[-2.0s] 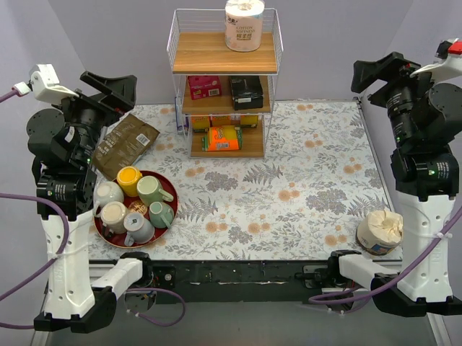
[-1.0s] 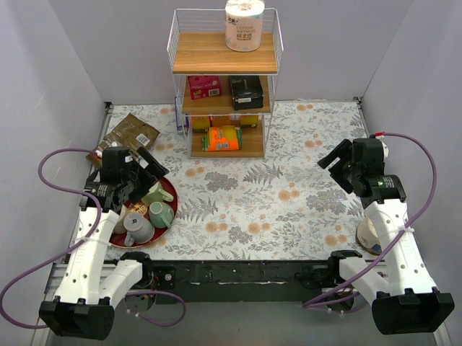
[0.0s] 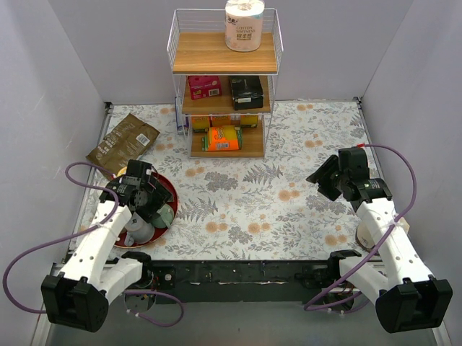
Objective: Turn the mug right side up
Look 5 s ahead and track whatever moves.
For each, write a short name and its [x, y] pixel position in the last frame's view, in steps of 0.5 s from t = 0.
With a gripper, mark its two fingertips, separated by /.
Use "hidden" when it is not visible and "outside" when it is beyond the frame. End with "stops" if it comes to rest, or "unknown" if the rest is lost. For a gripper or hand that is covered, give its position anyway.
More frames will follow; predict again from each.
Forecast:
teal patterned mug: [161, 215] [161, 215] [161, 215] [161, 215] [168, 201] [177, 184] [189, 171] [200, 158] [210, 145] [207, 140] [207, 140]
robot's left gripper: [159, 214]/[171, 201] [158, 219]/[167, 211] [159, 221]/[166, 215] [163, 220]/[165, 218] [162, 209]/[165, 207] [175, 190]/[177, 188] [194, 169]/[196, 167] [203, 157]/[205, 155] [210, 160]/[210, 159] [207, 154]/[208, 152] [208, 155]/[208, 153]
robot's right gripper: [308, 178]/[318, 188] [309, 181]/[318, 190] [308, 182]/[317, 190] [309, 182]/[317, 190] [298, 180]/[311, 193] [288, 175]/[303, 187] [270, 164]/[278, 172] [227, 164]/[231, 175] [208, 159]/[212, 166] [210, 161]/[217, 168] [212, 154]/[215, 158]

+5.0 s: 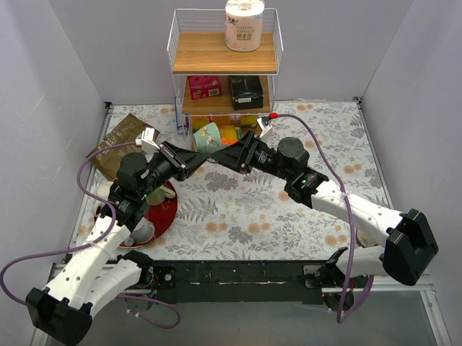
teal patterned mug: [207, 140] [207, 142] [207, 145] [262, 148] [306, 152] [297, 154] [287, 154] [281, 151] stops
robot's left gripper: [208, 155]/[208, 153] [208, 152]/[208, 151] [208, 160]/[212, 151] [199, 179]/[211, 164] [189, 185]/[204, 167] [181, 189]/[196, 168] [178, 188]/[193, 168] [172, 190]/[188, 169] [165, 197]/[184, 176] [159, 203]/[177, 182] [158, 200]/[173, 181]
robot's right gripper: [211, 154]/[216, 158] [213, 154]/[213, 154] [213, 160]/[213, 160] [251, 163]/[251, 163] [310, 167]/[310, 167] [297, 170]/[297, 170] [288, 165]/[288, 165] [279, 165]/[291, 165] [275, 155]/[291, 155] [275, 156]/[290, 158] [277, 164]/[292, 166]

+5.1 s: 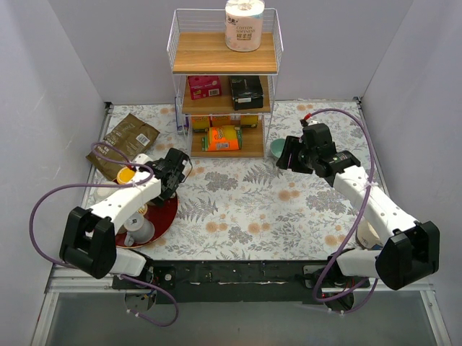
pale green mug: [152, 191] [152, 191] [152, 192] [157, 196] [172, 180] [199, 148] [204, 148] [208, 147] [215, 152] [218, 155] [230, 169]
robot's left gripper: [159, 199]/[172, 181] [160, 195]/[167, 186] [165, 192]/[167, 190] [165, 197]/[166, 194] [177, 174]/[179, 171] [205, 148]/[206, 146] [214, 137]/[215, 135] [218, 145]/[219, 143] [223, 151]/[223, 149] [224, 152]/[225, 150] [215, 161]/[228, 143]
robot's right gripper: [278, 163]/[292, 166] [279, 165]/[293, 167] [280, 167]/[294, 169] [277, 169]/[290, 171] [255, 163]/[268, 168] [240, 156]/[245, 165] [223, 158]/[225, 171] [217, 156]/[224, 156] [210, 165]/[216, 163] [211, 163]/[212, 163] [218, 170]/[218, 170]

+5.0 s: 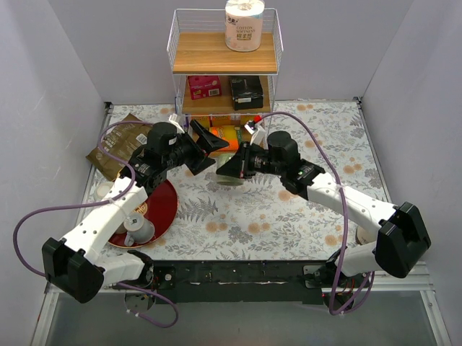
pale green mug: [230, 169] [253, 176] [251, 178] [246, 181] [240, 187] [233, 202] [237, 205] [239, 205] [239, 205] [249, 199] [278, 182]
robot's left gripper: [215, 161]/[228, 143] [208, 174]/[223, 162] [233, 176]/[242, 174] [241, 181]/[242, 181] [225, 190]/[226, 190] [220, 202]/[221, 202] [223, 202]/[227, 203] [218, 191]/[232, 193] [184, 174]/[203, 168] stops
robot's right gripper: [218, 170]/[218, 170] [246, 159]/[246, 159] [252, 155]/[252, 155] [255, 157]/[255, 157] [261, 175]/[262, 191] [259, 165]/[271, 168] [259, 180]/[274, 178] [250, 185]/[263, 177] [233, 197]/[239, 185] [240, 193]/[240, 192] [277, 177]/[277, 177]

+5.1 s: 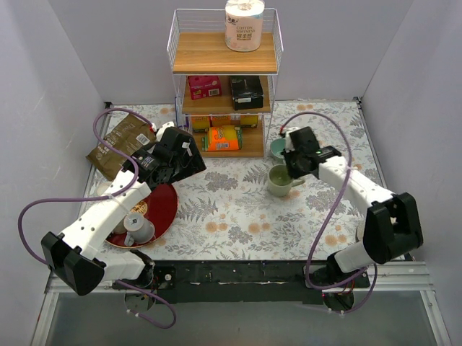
pale green mug: [282, 180] [310, 160] [310, 157] [308, 152] stops
robot's left gripper: [181, 174]/[201, 166] [181, 176]/[203, 167] [176, 179]/[201, 167] [171, 182]/[196, 168] [150, 187]/[173, 169] [141, 189]/[154, 165] [140, 188]/[149, 168] [142, 186]/[147, 173] [145, 190]/[149, 182] [141, 194]/[145, 182] [140, 188]/[143, 181]
robot's right gripper: [290, 174]/[290, 174] [326, 160]/[326, 160] [324, 159]/[324, 159] [314, 150]/[320, 154] [309, 131]/[330, 143] [297, 147]/[317, 156] [296, 152]/[315, 161] [295, 156]/[314, 165] stops

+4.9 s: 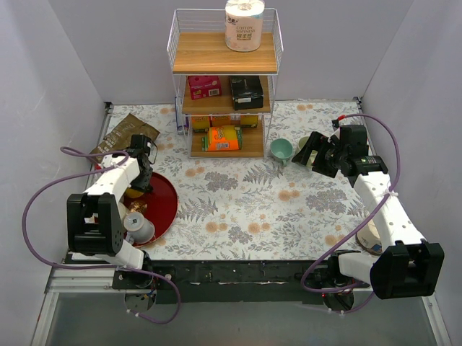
yellow mug with black handle: [132, 184] [132, 183] [133, 181] [143, 170] [171, 139] [204, 135] [232, 131] [238, 128] [238, 129] [241, 133] [251, 143]
robot's left gripper: [140, 189]/[143, 181] [142, 185]/[144, 181] [142, 183]/[143, 181] [145, 173]/[146, 170] [175, 144]/[175, 142] [203, 145]/[204, 143] [231, 147]/[232, 145] [237, 147]/[237, 145] [237, 147]/[237, 146] [238, 152]/[240, 146] [229, 163]/[239, 148]
robot's right gripper: [294, 159]/[312, 168] [294, 159]/[312, 167] [294, 159]/[312, 167] [292, 159]/[310, 167] [272, 152]/[284, 159] [248, 157]/[253, 166] [234, 149]/[236, 158] [238, 146]/[239, 152] [241, 147]/[241, 148] [241, 149]/[241, 150] [264, 158]/[265, 159]

